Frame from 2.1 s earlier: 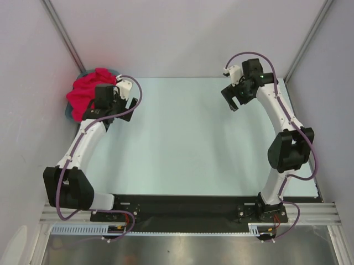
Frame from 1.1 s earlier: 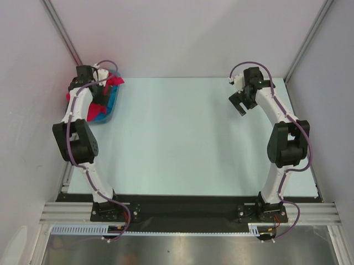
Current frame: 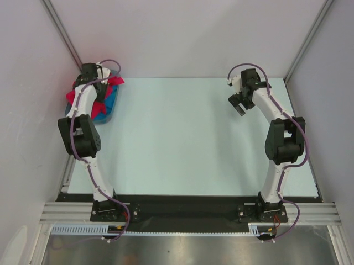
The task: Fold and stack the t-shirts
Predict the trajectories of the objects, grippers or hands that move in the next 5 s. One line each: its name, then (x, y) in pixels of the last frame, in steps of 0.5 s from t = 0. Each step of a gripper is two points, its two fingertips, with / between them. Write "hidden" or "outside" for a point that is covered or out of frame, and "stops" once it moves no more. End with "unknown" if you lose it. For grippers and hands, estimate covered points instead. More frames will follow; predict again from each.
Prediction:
red t-shirt: (93, 97) (93, 95) (100, 98) (114, 103) (116, 104) (116, 104) (116, 104) (123, 99) (148, 117) (166, 130) (168, 156)
robot's left gripper: (92, 99)/(100, 101) (96, 100)/(96, 100) (113, 72)/(113, 72) (133, 93)/(136, 99) (105, 97)/(110, 100) (101, 91)/(107, 94) (107, 94)/(107, 94) (127, 81)/(127, 81) (146, 95)/(146, 95) (155, 82)/(155, 82) (128, 94)/(133, 99)
robot's right gripper: (243, 113)/(257, 102) (244, 114)/(257, 103) (240, 116)/(254, 104) (235, 115)/(248, 103) (232, 114)/(244, 102) (233, 117)/(246, 105) (234, 116)/(246, 104) (234, 116)/(246, 104) (229, 114)/(240, 102) (221, 116)/(231, 102) (220, 116)/(230, 103)

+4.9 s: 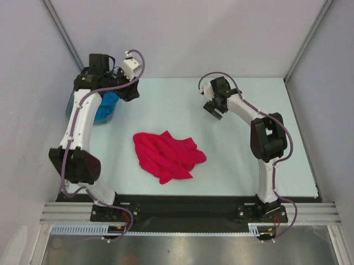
robot's left gripper: (134, 90)/(139, 96) (126, 105)/(130, 112) (133, 103)/(136, 111) (131, 101)/(134, 109) stops
robot's right gripper: (220, 115)/(230, 102) (217, 137)/(225, 123) (194, 125)/(201, 113) (190, 134)/(196, 124) (190, 141)/(194, 133) (191, 139)/(191, 139) (207, 118)/(207, 118) (213, 115)/(221, 106) (198, 127)/(205, 121) (194, 135)/(200, 130) (188, 139)/(192, 136)

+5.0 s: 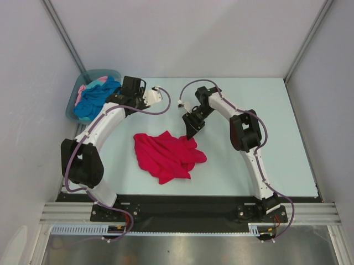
red t-shirt: (168, 156) (168, 156) (199, 131) (216, 122) stops
robot's left gripper: (130, 99)/(133, 107) (130, 99)/(133, 107) (130, 99)/(133, 107) (134, 102)/(137, 110) (161, 109)/(162, 117) (183, 118)/(182, 127) (185, 128)/(183, 136) (186, 126)/(185, 135) (186, 120)/(185, 129) (185, 121)/(182, 131) (184, 124)/(181, 133)
robot's right gripper: (187, 140)/(191, 136) (192, 140)/(192, 140) (242, 99)/(242, 99) (251, 99)/(261, 89) (229, 107)/(240, 96) (239, 122)/(249, 110) (239, 116)/(250, 104) (238, 112)/(248, 100) stops

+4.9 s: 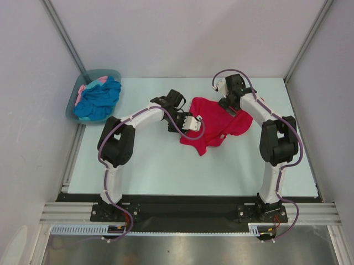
red t-shirt: (216, 121) (216, 121) (216, 121) (216, 121) (216, 121) (213, 120) (200, 115) (196, 114) stops
robot's left gripper: (184, 124)/(181, 133) (183, 124)/(180, 133) (186, 125)/(183, 134) (188, 128)/(185, 137) (188, 127)/(187, 132) (176, 120)/(176, 120) (148, 82)/(148, 82) (147, 67)/(143, 80) (150, 59)/(153, 77) (165, 119)/(168, 131) (166, 126)/(170, 138)
robot's right gripper: (235, 112)/(246, 100) (235, 111)/(246, 99) (235, 111)/(246, 99) (235, 111)/(245, 99) (234, 111)/(244, 99) (233, 111)/(244, 99) (233, 111)/(244, 99) (233, 113)/(244, 101) (234, 119)/(244, 107) (234, 118)/(244, 106) (232, 118)/(242, 106)

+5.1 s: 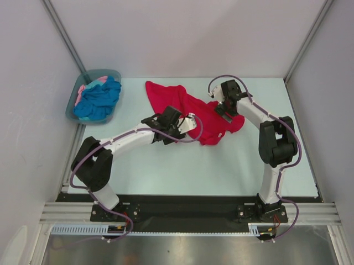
red t-shirt: (195, 113) (195, 113) (195, 113) (195, 113) (195, 113) (199, 112) (201, 112) (201, 112) (202, 108) (205, 103) (205, 101)
robot's left gripper: (166, 126)/(170, 138) (171, 134)/(177, 146) (176, 136)/(182, 148) (175, 134)/(181, 145) (175, 140)/(175, 140) (146, 97)/(146, 97) (142, 80)/(142, 80) (142, 80)/(142, 80) (141, 80)/(141, 80) (137, 82)/(137, 82) (136, 82)/(136, 82)
robot's right gripper: (231, 118)/(241, 106) (230, 119)/(240, 106) (229, 119)/(239, 107) (230, 120)/(239, 108) (230, 120)/(239, 108) (226, 124)/(235, 111) (213, 143)/(216, 127) (210, 139)/(210, 138) (227, 113)/(227, 113) (256, 103)/(256, 103) (258, 95)/(258, 95)

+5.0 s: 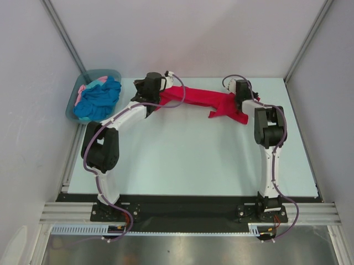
robot's right gripper: (258, 95)/(258, 95) (250, 97)/(258, 88) (225, 109)/(233, 97) (220, 123)/(226, 111) (222, 111)/(222, 111) (231, 87)/(231, 87) (231, 101)/(238, 91) (231, 95)/(238, 84) (226, 105)/(230, 97) (223, 111)/(227, 105) (220, 109)/(223, 104)

